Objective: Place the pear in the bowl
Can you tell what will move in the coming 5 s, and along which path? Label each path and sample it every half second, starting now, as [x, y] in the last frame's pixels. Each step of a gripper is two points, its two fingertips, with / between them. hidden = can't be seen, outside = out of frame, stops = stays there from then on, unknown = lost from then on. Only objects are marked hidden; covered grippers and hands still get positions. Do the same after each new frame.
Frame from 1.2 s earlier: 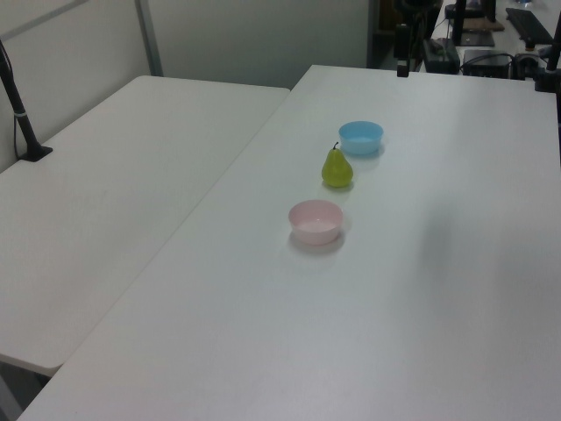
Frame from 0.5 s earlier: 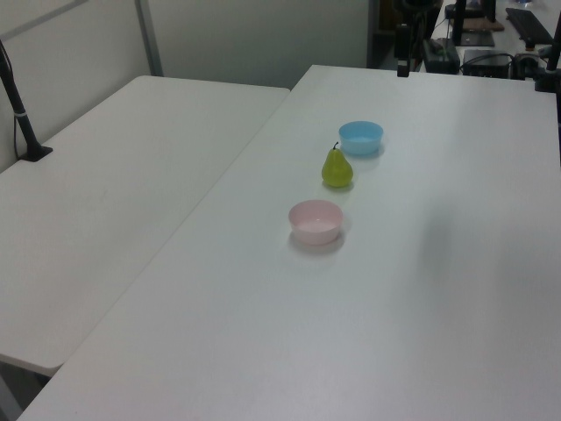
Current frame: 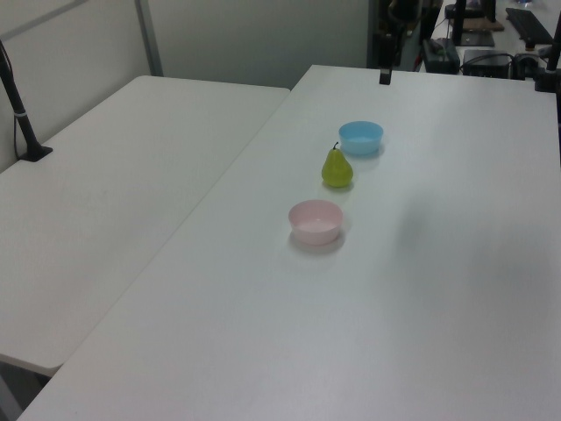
green pear: [337, 169] [337, 169] [337, 169] [337, 169] [337, 169] [336, 161] [340, 132] [338, 132] [325, 159] [317, 191] [316, 213]
gripper: [395, 66]/[386, 83] [366, 97]/[356, 115] [349, 133]/[339, 152] [343, 155]/[333, 174] [341, 164]/[332, 182] [339, 166]/[331, 181] [343, 130]/[335, 145] [342, 125]/[332, 139] [331, 155]/[320, 171] [318, 194]/[308, 211] [319, 210]/[309, 229]

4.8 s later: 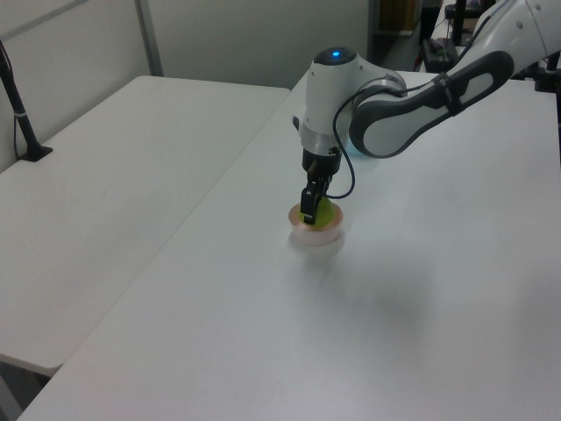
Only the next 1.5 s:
gripper: [319, 205]/[309, 223] [317, 214]/[307, 232] [316, 203]/[303, 226] [336, 145]/[321, 167]

